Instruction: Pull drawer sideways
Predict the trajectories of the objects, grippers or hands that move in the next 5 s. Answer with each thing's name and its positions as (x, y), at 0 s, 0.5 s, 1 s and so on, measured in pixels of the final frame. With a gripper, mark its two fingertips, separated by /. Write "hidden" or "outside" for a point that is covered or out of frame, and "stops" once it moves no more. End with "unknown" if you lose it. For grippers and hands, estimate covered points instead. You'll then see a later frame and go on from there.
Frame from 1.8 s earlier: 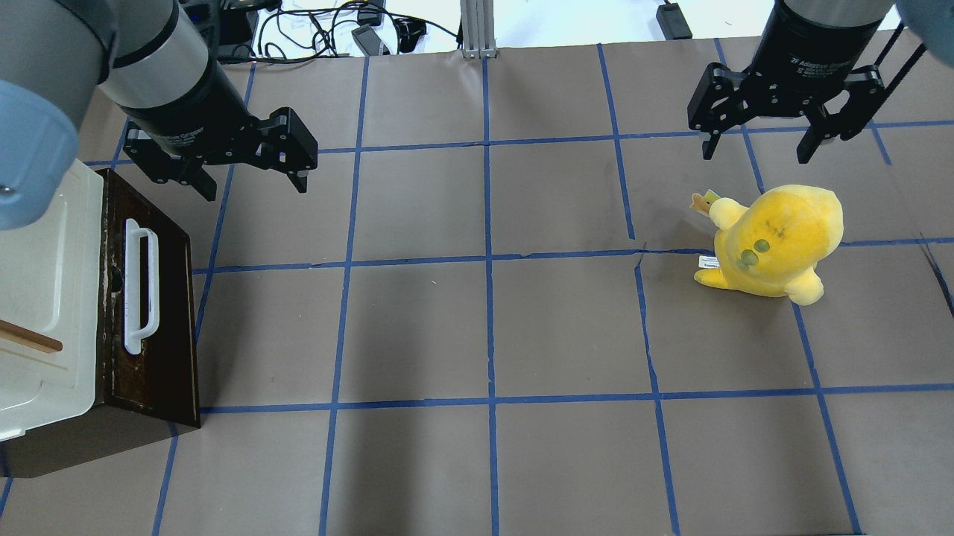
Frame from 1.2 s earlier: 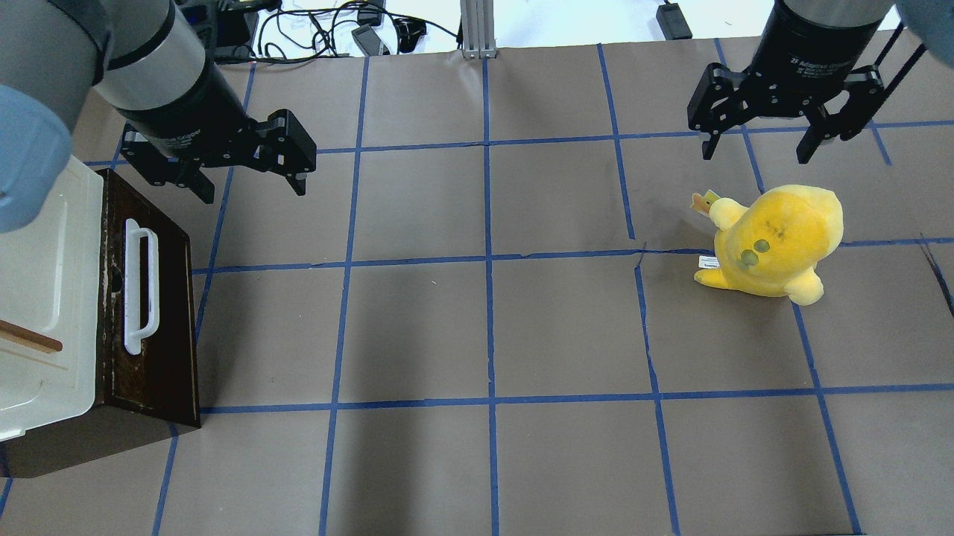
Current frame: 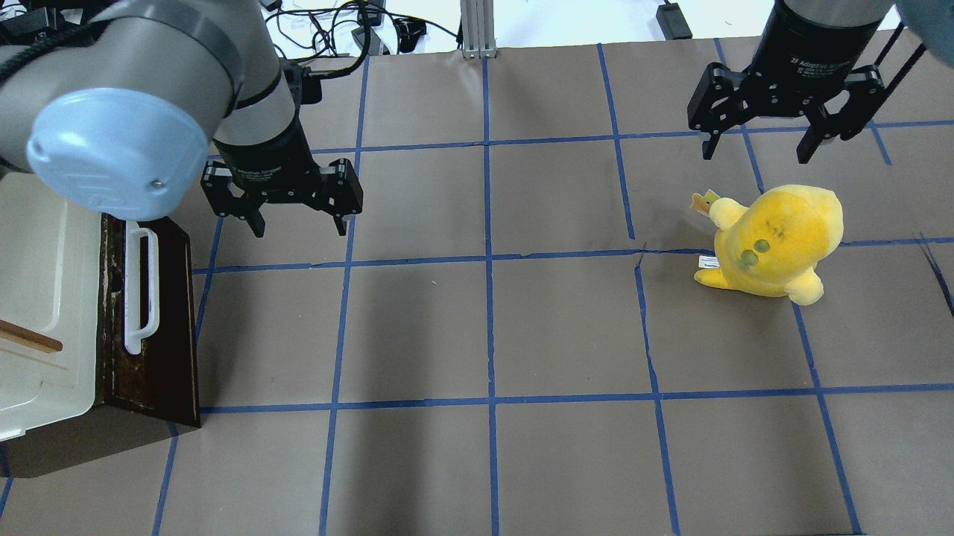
robot's left gripper: (265, 232)/(339, 229) (257, 262)/(322, 273) (213, 260)/(268, 290) (168, 262)/(215, 301) (134, 266)/(181, 305) (131, 277)/(152, 295) (132, 278)/(147, 291) (134, 278)/(149, 291) (136, 278)/(150, 291) (139, 277)/(153, 290) (146, 276)/(160, 289)

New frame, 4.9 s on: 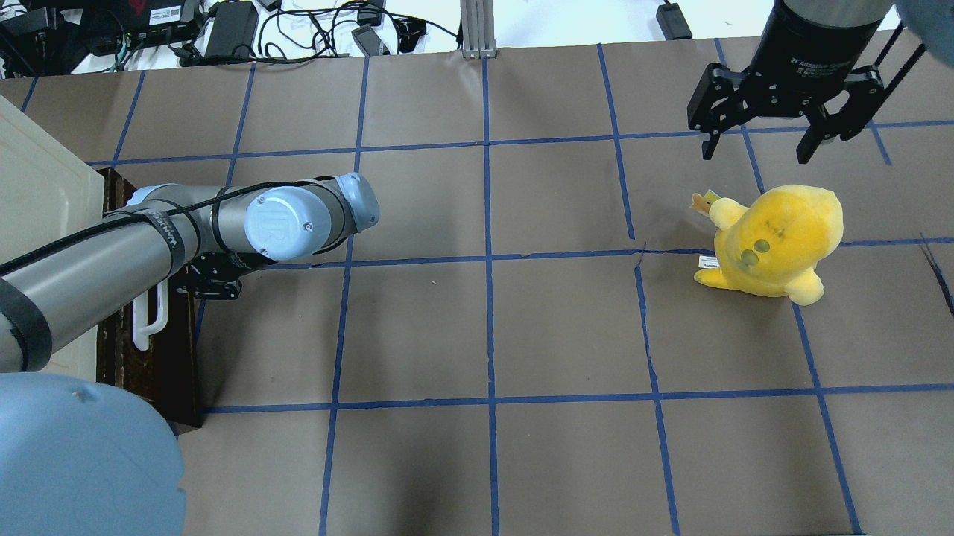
brown wooden drawer with white handle: (94, 292) (103, 292) (115, 292) (126, 290) (136, 290) (139, 289) (140, 288) (144, 287) (150, 287) (155, 288) (159, 289)
robot's left gripper: (144, 277)/(157, 290) (154, 273)/(167, 287) (167, 271)/(180, 284) (180, 268)/(191, 282) (191, 266)/(202, 281) (193, 259)/(204, 274) (195, 256)/(206, 271) (201, 257)/(212, 272) (209, 256)/(219, 271) (216, 256)/(226, 271) (216, 251)/(230, 273)

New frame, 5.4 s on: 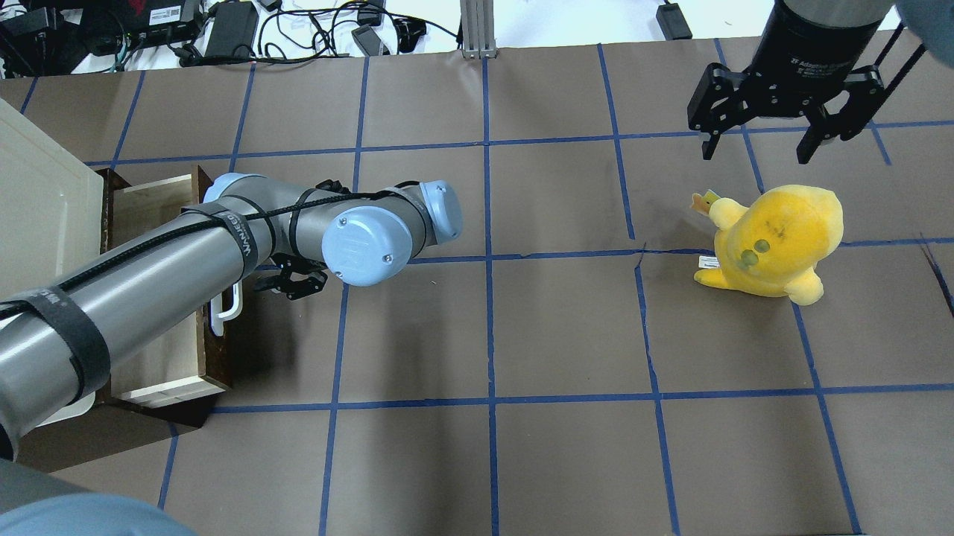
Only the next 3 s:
robot's left gripper: (215, 239)/(253, 284) (245, 250)/(307, 280) (273, 246)/(353, 253) (243, 213)/(325, 205) (235, 188)/(317, 180) stops

